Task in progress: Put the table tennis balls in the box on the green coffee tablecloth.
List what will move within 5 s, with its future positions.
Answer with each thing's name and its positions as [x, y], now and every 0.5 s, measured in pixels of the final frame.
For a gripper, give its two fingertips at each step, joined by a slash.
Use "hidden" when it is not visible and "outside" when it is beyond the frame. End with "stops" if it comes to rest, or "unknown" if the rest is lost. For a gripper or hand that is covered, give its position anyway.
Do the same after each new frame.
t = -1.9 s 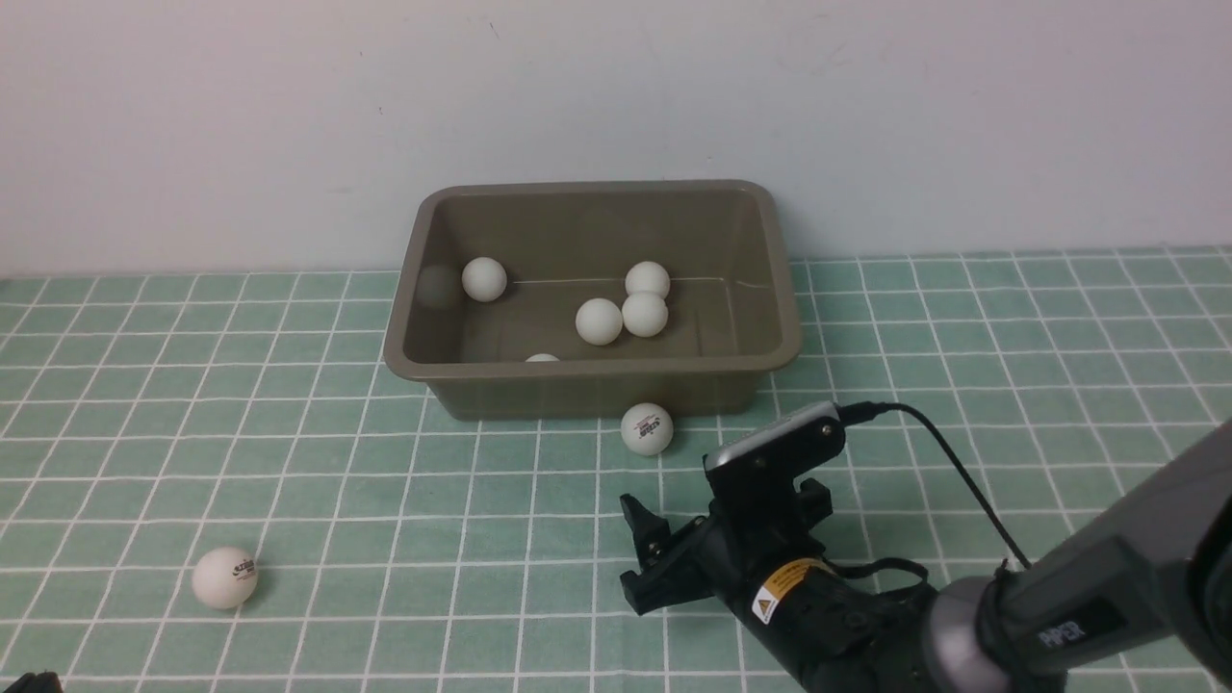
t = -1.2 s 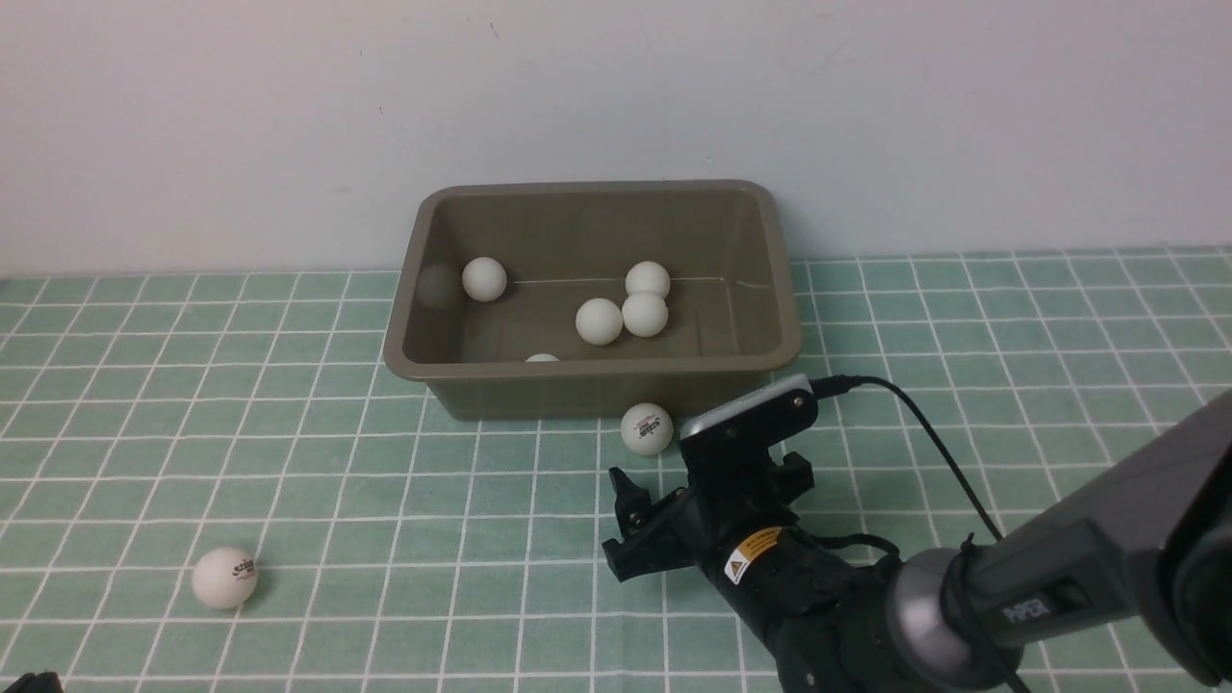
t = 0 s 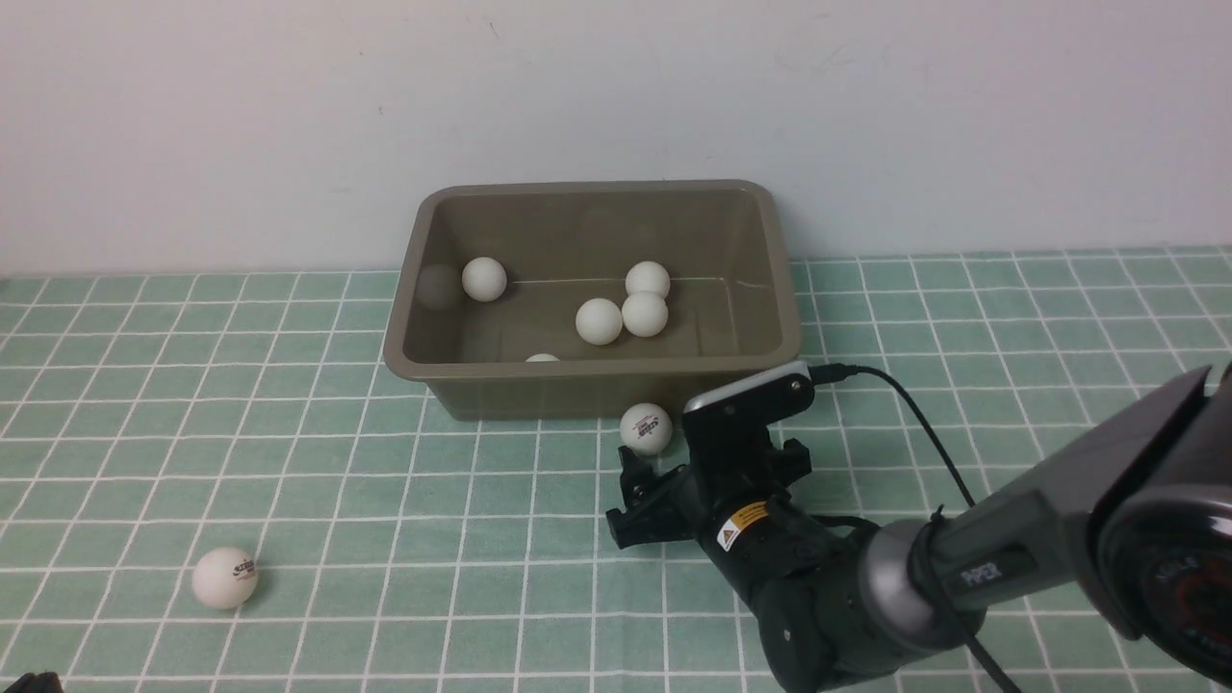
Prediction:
white table tennis ball: [647, 429] [647, 429] [656, 443] [681, 412] [692, 283] [675, 196] [655, 283] [636, 353] [600, 355] [586, 355] [585, 354]
robot's right gripper: [618, 445]/[682, 419] [620, 450]/[664, 432] [677, 471]/[725, 445] [701, 223]/[759, 203] [659, 206]/[706, 182] [640, 251]/[682, 227] [638, 287]/[683, 259] [632, 276]/[691, 245] outside outside outside

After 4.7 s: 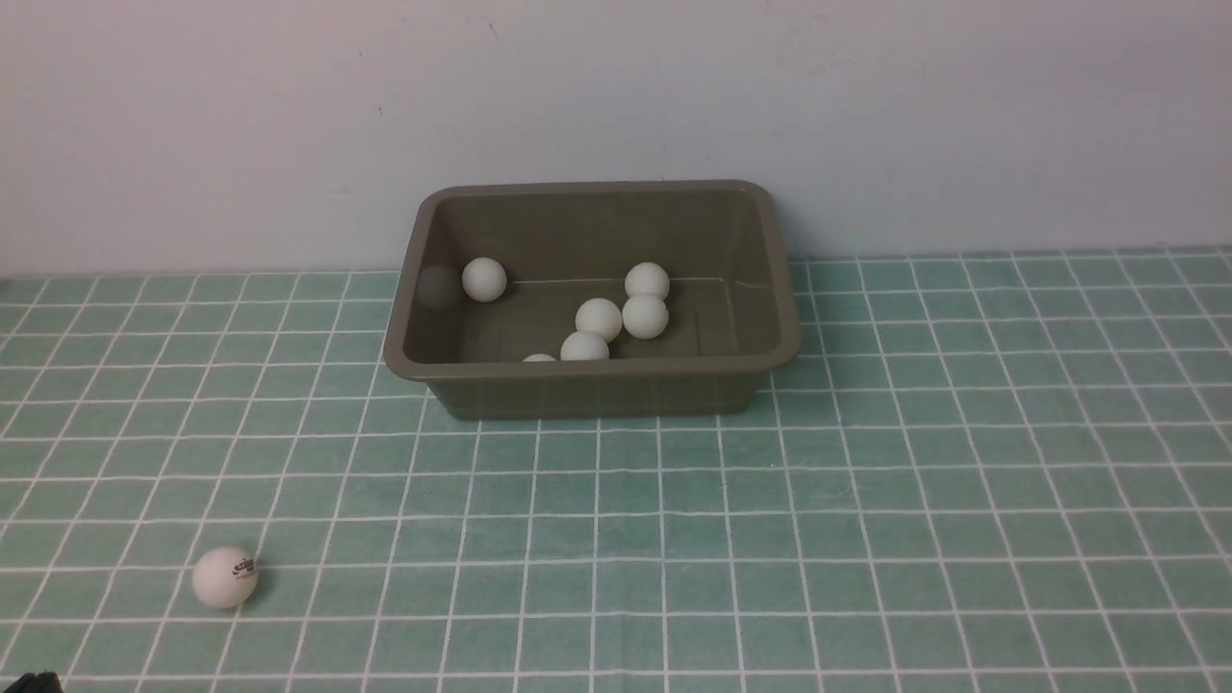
white table tennis ball: [225, 577] [225, 577] [225, 577] [225, 577] [225, 577] [225, 577] [225, 577] [225, 577] [225, 577] [222, 562] [244, 474]
robot's left gripper: outside outside outside outside outside outside/[7, 465] [123, 496]/[213, 499] [151, 515]/[244, 518] [167, 539]/[257, 541] [189, 570]/[266, 571] [200, 443]/[253, 442]

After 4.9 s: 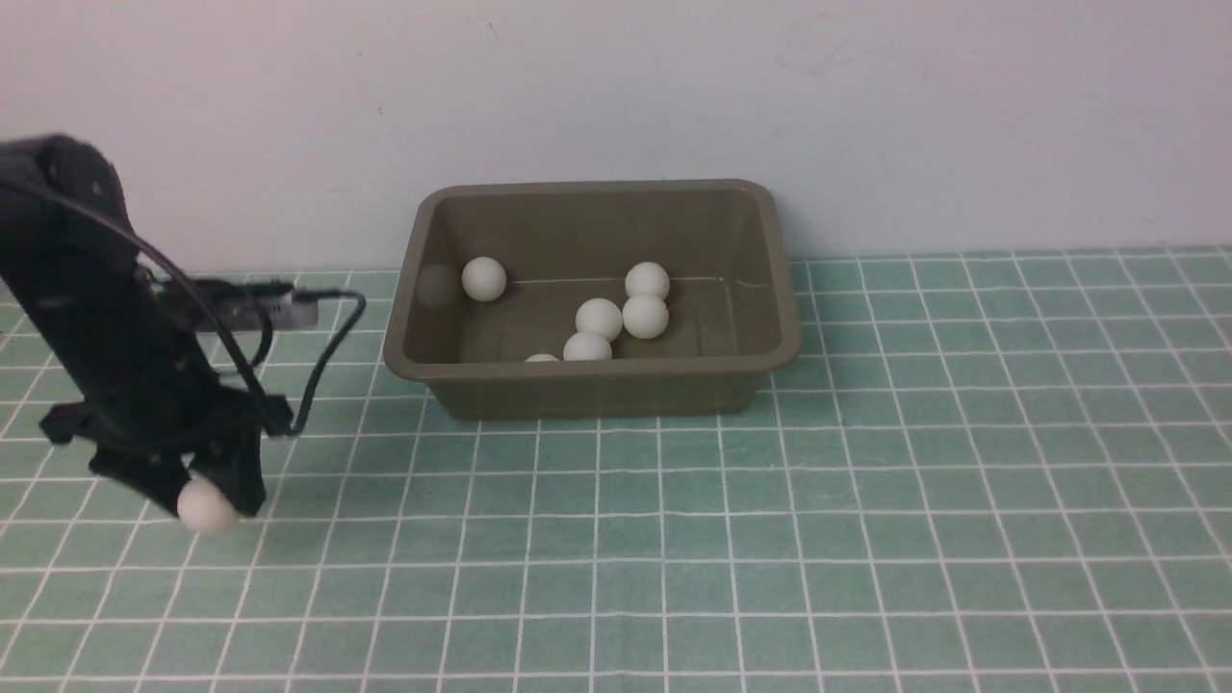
white table tennis ball: [587, 354] [587, 354] [594, 352] [613, 345] [620, 343] [611, 352] stops
white table tennis ball: [210, 502] [378, 360] [479, 285] [479, 310] [485, 337] [477, 360] [472, 373] hidden hidden hidden hidden
robot's left gripper: [188, 503]/[241, 504] [377, 233]/[426, 234] [473, 277]/[534, 283] [488, 166]/[496, 167] outside outside [69, 97]/[70, 97] [39, 611]/[39, 611] outside outside outside

